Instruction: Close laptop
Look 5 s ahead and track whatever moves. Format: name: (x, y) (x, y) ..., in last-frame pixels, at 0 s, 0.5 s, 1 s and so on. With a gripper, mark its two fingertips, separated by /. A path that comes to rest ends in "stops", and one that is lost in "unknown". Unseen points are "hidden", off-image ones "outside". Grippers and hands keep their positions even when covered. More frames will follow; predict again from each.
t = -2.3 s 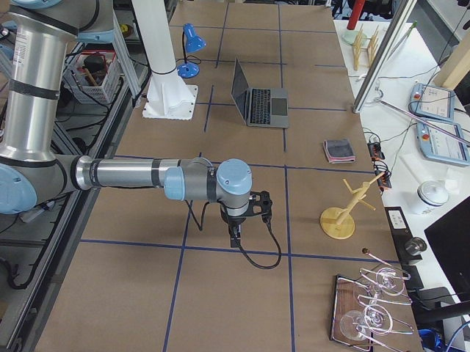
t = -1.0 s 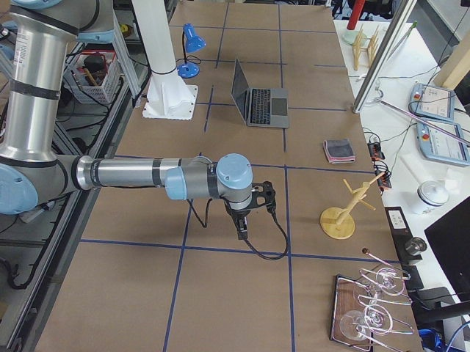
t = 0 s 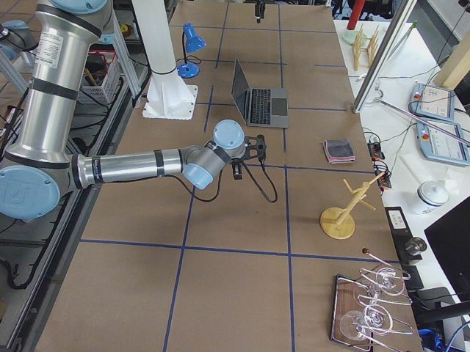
left gripper: (238, 180)/(238, 177) (224, 157)/(224, 155) (210, 135)/(210, 132) (206, 118)/(206, 116) (209, 107)/(209, 105) (214, 101)/(214, 98) (220, 99)/(220, 97) (226, 98)/(226, 96) (232, 99)/(232, 97) (240, 101)/(240, 99) (250, 104)/(250, 102)
right gripper: (258, 23)/(259, 23) (246, 38)/(249, 38) (235, 53)/(238, 53) (228, 67)/(231, 67) (229, 70)/(231, 70) (230, 70)/(232, 70) (231, 69)/(233, 69) (232, 68)/(234, 68) (238, 67)/(239, 67) (248, 68)/(249, 68) (260, 71)/(262, 71)

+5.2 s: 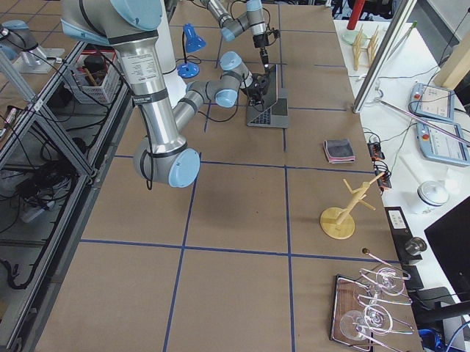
left gripper: (255, 106)/(255, 103) (263, 115)/(263, 113) (269, 123)/(269, 121) (269, 130)/(269, 127) (273, 153)/(273, 151) (270, 178)/(270, 176) (259, 205)/(259, 202) (249, 231)/(249, 229) (245, 234)/(245, 232) stops
right gripper: (266, 72)/(267, 72) (271, 81)/(272, 81) (274, 84)/(276, 84) (273, 73)/(276, 73) (270, 45)/(272, 45) (269, 30)/(270, 30) outside outside outside outside outside

